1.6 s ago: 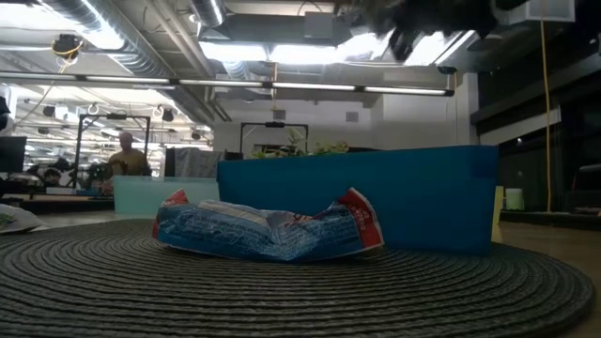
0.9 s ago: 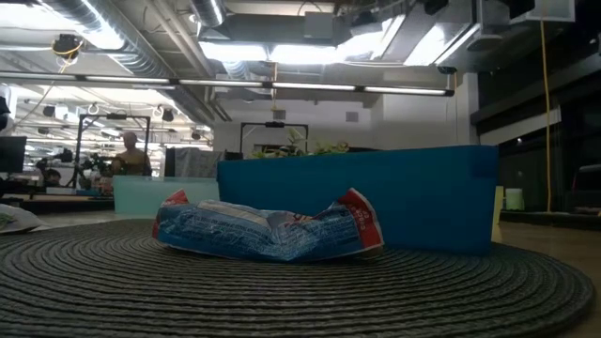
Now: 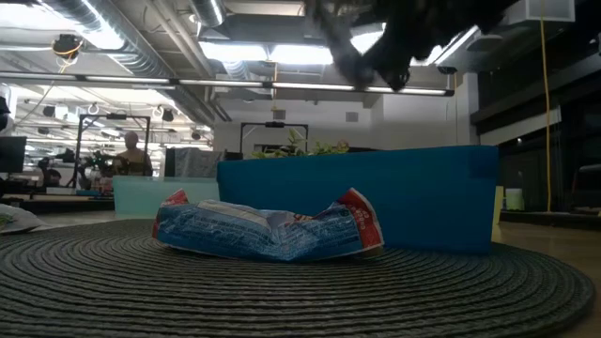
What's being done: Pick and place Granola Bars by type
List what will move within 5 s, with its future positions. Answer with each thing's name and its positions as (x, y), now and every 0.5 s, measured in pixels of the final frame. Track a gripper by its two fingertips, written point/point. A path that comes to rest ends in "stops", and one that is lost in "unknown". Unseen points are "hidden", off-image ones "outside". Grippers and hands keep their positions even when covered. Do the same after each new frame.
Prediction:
robot's right gripper: (356, 62)/(356, 63) (367, 156)/(367, 157) (391, 187)/(392, 188) (394, 186)/(396, 189) (390, 181)/(400, 193) (435, 110)/(439, 125) (583, 63)/(580, 78) outside outside outside outside

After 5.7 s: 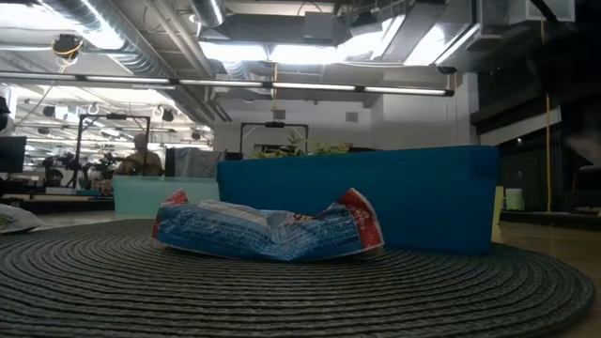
red and white granola bar: (588, 147) (502, 105) (416, 62) (344, 25) (328, 12) (317, 6) (309, 4) (298, 3) (236, 4) (218, 41) (213, 99)
robot's left gripper: outside outside (270, 7)/(273, 4) outside outside outside (317, 0)/outside outside outside (215, 51)/(215, 51) (208, 110)/(209, 110)
robot's right gripper: outside (438, 39)/(439, 42) (362, 5)/(362, 7) outside outside outside outside outside (357, 30)/(354, 38) (358, 30)/(355, 36) (358, 24)/(354, 32)

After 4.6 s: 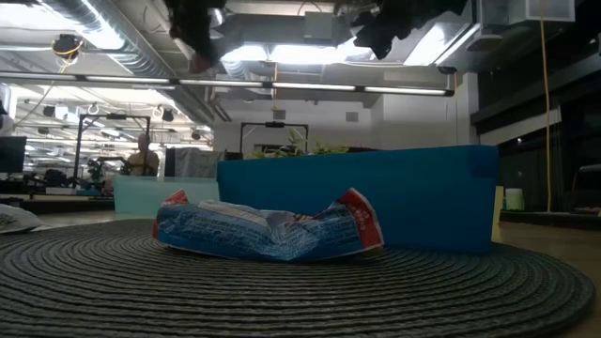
red and white granola bar: (216, 50) (212, 112) (205, 160) hidden hidden hidden hidden hidden hidden hidden hidden
robot's left gripper: (212, 63)/(213, 63) (208, 122)/(208, 121) (209, 169)/(209, 168) (203, 204)/(204, 204) (196, 197)/(201, 197) (200, 133)/(206, 130) (154, 80)/(162, 69) (128, 75)/(125, 66) (98, 95)/(83, 87) (22, 170)/outside (5, 209)/outside
robot's right gripper: (358, 29)/(355, 36) (358, 24)/(354, 32) (359, 25)/(355, 32) (359, 25)/(355, 33) (361, 29)/(357, 36) (368, 53)/(363, 60) (361, 48)/(354, 53) (360, 24)/(352, 30) (352, 20)/(344, 27) outside/(349, 10) outside/(341, 7)

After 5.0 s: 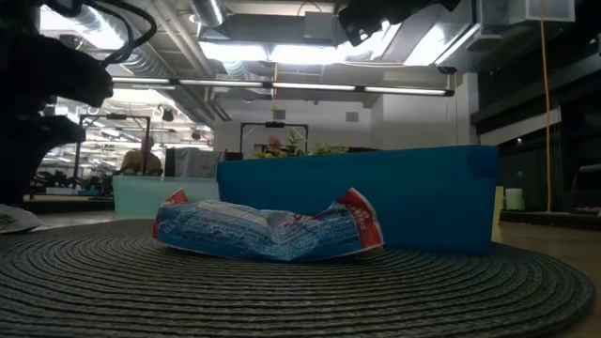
white and green granola bar: (9, 220) (14, 202) (45, 113) hidden hidden hidden hidden hidden hidden hidden hidden
robot's left gripper: (5, 209)/outside outside (29, 158)/(27, 156) outside outside outside outside outside outside outside outside
robot's right gripper: outside/(341, 7) outside/(340, 9) outside/(340, 9) (343, 1)/(336, 10) outside outside outside outside outside/(318, 1) outside outside

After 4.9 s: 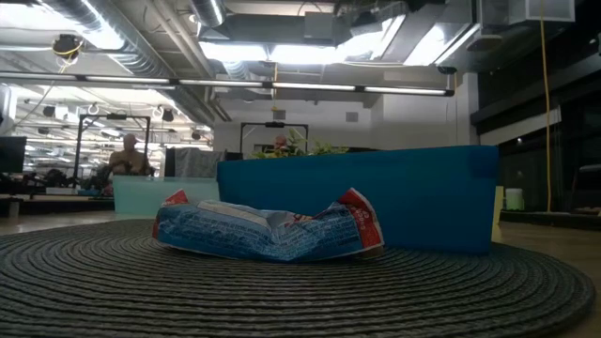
white and green granola bar: hidden hidden hidden hidden hidden hidden hidden hidden (358, 56) (387, 91) hidden
robot's right gripper: outside outside outside outside outside outside outside outside (338, 13)/(338, 14) (410, 92)/(410, 93) (428, 147)/(428, 148)

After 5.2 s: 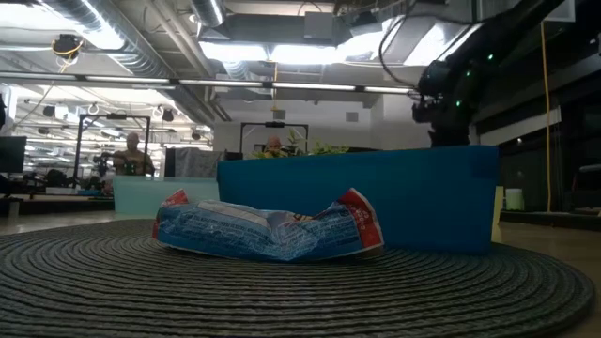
robot's left gripper: outside outside outside outside (206, 17)/outside (19, 83)/(25, 53) outside outside outside outside outside
robot's right gripper: (432, 164)/(432, 164) (447, 194)/(449, 195) (446, 198)/(450, 198) (426, 153)/(432, 153) (397, 52)/(398, 56) (391, 30)/(389, 34) (378, 22)/(376, 26) stops

